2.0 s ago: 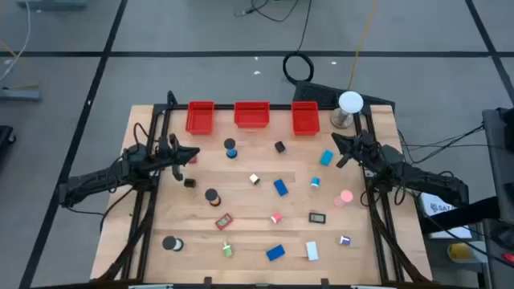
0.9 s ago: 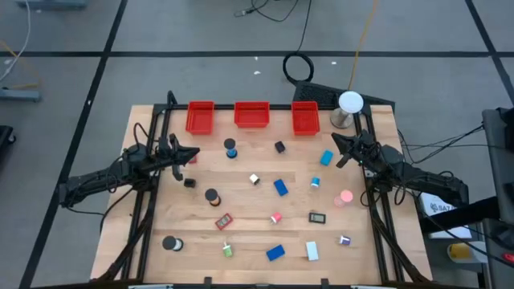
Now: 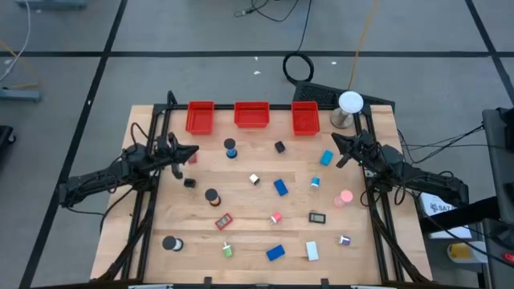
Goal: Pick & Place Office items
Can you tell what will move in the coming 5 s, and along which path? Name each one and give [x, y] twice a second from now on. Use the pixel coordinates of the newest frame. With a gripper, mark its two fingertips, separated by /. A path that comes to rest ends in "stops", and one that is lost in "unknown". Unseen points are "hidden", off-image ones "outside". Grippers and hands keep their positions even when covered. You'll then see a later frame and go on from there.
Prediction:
robot's left gripper: [199, 147]/[199, 147] [197, 145]/[197, 145] [201, 146]/[201, 147] [204, 142]/[204, 143] [207, 135]/[207, 135] [207, 141]/[208, 142] [203, 145]/[208, 149] [208, 151]/[214, 155] [203, 159]/[211, 161] [197, 156]/[204, 158] [201, 156]/[209, 158]

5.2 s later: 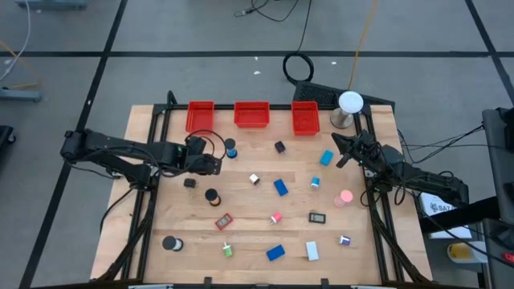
robot's left gripper: [206, 157]/[213, 159] [200, 155]/[207, 155] [181, 153]/[195, 155] [182, 156]/[195, 157] [186, 154]/[196, 156] [191, 153]/[194, 154] [194, 128]/[197, 129] [193, 113]/[196, 113] [193, 112]/[196, 112] stops

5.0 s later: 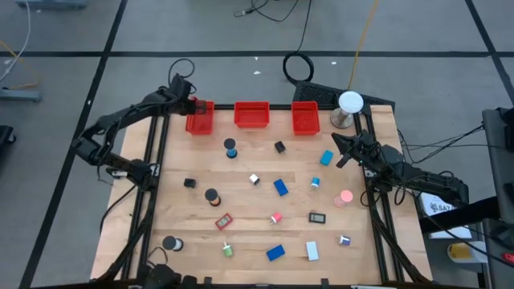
robot's left gripper: [193, 109]/[196, 109] [197, 115]/[200, 115] [197, 116]/[201, 116] [196, 117]/[202, 118] [194, 115]/[200, 116] [199, 114]/[199, 114] [202, 115]/[202, 115] [197, 115]/[197, 115] [194, 115]/[194, 115] [211, 113]/[211, 113] [226, 123]/[226, 123]

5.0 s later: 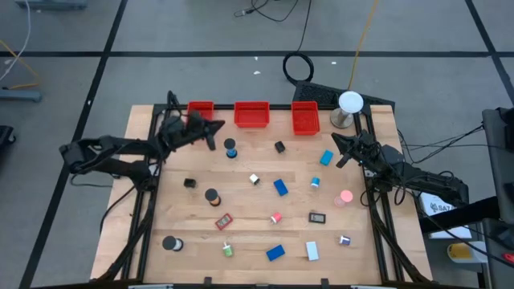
robot's left gripper: [226, 123]/[226, 123] [233, 140]/[233, 140] [235, 145]/[235, 146] stops
robot's right gripper: [332, 135]/[332, 135] [332, 135]/[332, 135] [332, 135]/[332, 135] [335, 131]/[335, 131] [321, 135]/[321, 135] [305, 145]/[305, 145] [286, 154]/[290, 152] [281, 155]/[288, 152] [281, 152]/[286, 149] [281, 152]/[284, 150] [281, 152]/[282, 151]

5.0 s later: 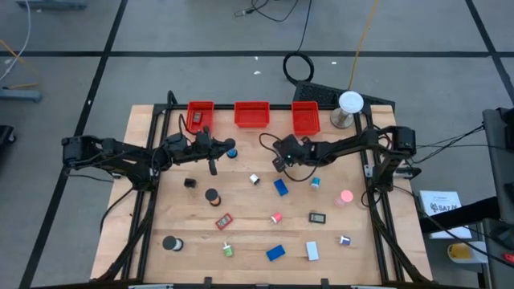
small black block: [278, 146] hidden hidden [328, 136] [329, 134] hidden hidden hidden hidden hidden [351, 148]
robot's right gripper: [281, 152]/[282, 151] [307, 155]/[309, 154] [323, 163]/[324, 162] [319, 163]/[320, 160] [318, 159]/[322, 152] [311, 162]/[317, 156] [308, 160]/[313, 155] [307, 160]/[310, 156] [312, 158]/[312, 157] [340, 170]/[341, 169] [343, 176]/[344, 175]

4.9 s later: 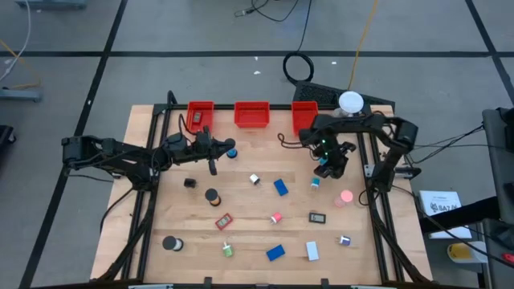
robot's right gripper: [343, 175]/[343, 174] [342, 176]/[343, 175] [339, 177]/[340, 176] [337, 178]/[340, 175] [339, 175]/[344, 169] [326, 171]/[337, 167] [328, 173]/[340, 171] [329, 174]/[336, 172] [309, 140]/[315, 138] [301, 109]/[307, 106] [304, 108]/[310, 105]

